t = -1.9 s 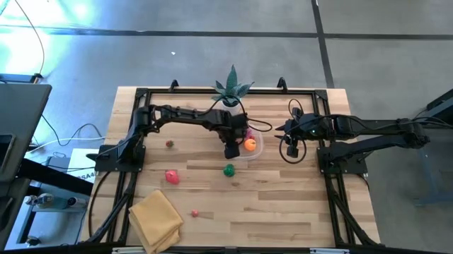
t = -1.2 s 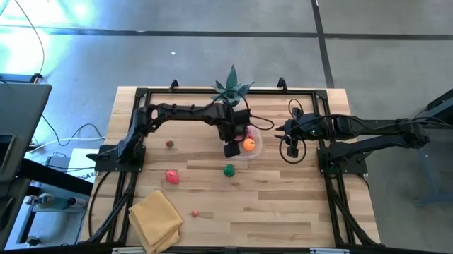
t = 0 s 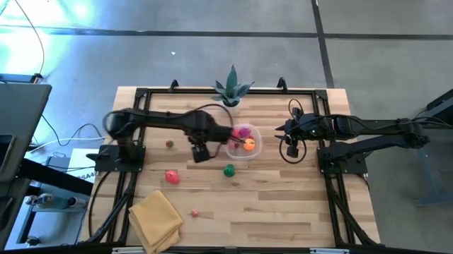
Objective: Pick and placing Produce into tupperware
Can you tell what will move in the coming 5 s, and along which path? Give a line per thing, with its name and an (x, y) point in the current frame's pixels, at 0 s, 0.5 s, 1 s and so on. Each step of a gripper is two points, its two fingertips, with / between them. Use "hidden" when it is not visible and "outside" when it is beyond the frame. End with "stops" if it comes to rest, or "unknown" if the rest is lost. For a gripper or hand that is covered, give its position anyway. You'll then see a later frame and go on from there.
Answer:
robot's left gripper: (194, 135)/(196, 146) (171, 131)/(179, 137) (164, 133)/(169, 141) (162, 136)/(168, 143) (165, 139)/(172, 144) (166, 142)/(175, 143) (165, 143)/(174, 145) (167, 142)/(175, 144) (168, 142)/(174, 144) (168, 143)/(174, 144) (164, 143)/(174, 146)

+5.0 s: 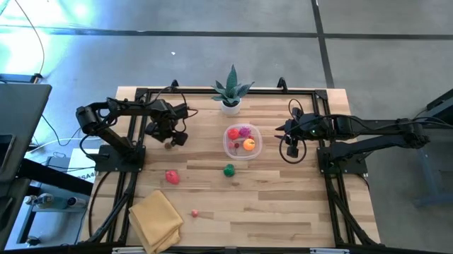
small dark red and green toy fruit: (168, 146) (168, 146) (168, 146) (168, 146) (169, 145) (170, 145) (179, 140) hidden hidden hidden hidden
robot's left gripper: (164, 143)/(174, 146) (164, 144)/(174, 146) (163, 147)/(172, 150) (163, 146)/(172, 149) (166, 145)/(173, 147) (167, 145)/(173, 147) (179, 140)/(183, 143) (213, 136)/(216, 140) (238, 132)/(239, 138) (237, 135)/(238, 141) (235, 137)/(236, 142)

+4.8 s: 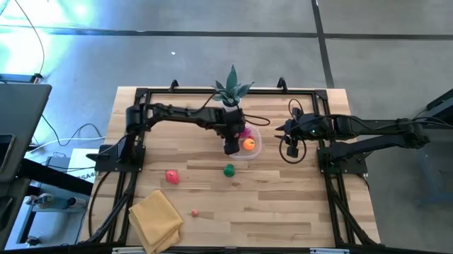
robot's left gripper: (236, 136)/(237, 142) (234, 137)/(235, 143) (233, 136)/(234, 142) (233, 136)/(235, 145) (228, 138)/(229, 148) (216, 161)/(215, 172) (213, 162)/(210, 173) (222, 167)/(216, 177) (235, 170)/(225, 176) (234, 166)/(224, 169) (236, 171)/(225, 173)

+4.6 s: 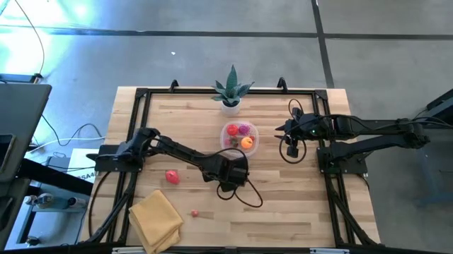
robot's left gripper: (234, 167)/(224, 169) (236, 172)/(225, 173) (239, 172)/(228, 173) (241, 172)/(230, 174) (241, 170)/(231, 172) (241, 170)/(232, 173) (242, 171)/(233, 174) (242, 172)/(234, 175) (248, 178)/(241, 186) (246, 179)/(241, 188) (244, 176)/(239, 187)

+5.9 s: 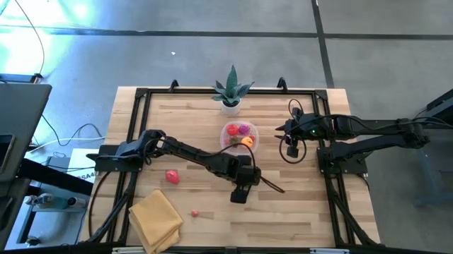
robot's left gripper: (250, 176)/(248, 192) (250, 178)/(248, 194) (248, 179)/(245, 194) (245, 176)/(248, 191) (244, 176)/(248, 189) (245, 178)/(248, 187) (245, 181)/(246, 191) (245, 173)/(246, 184) (237, 138)/(238, 149) (237, 130)/(238, 140) (235, 132)/(236, 142)

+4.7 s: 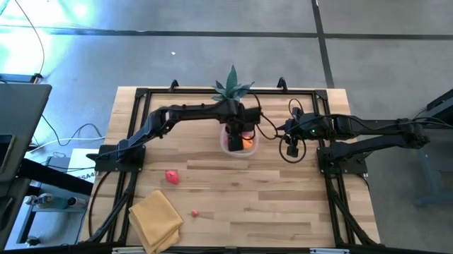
robot's left gripper: (234, 130)/(235, 140) (235, 133)/(236, 143) (234, 134)/(235, 144) (232, 135)/(233, 145) (230, 133)/(232, 147) (227, 129)/(229, 144) (222, 122)/(227, 137) (197, 121)/(203, 136) (169, 144)/(179, 157) (164, 156)/(174, 168) (165, 154)/(172, 169)

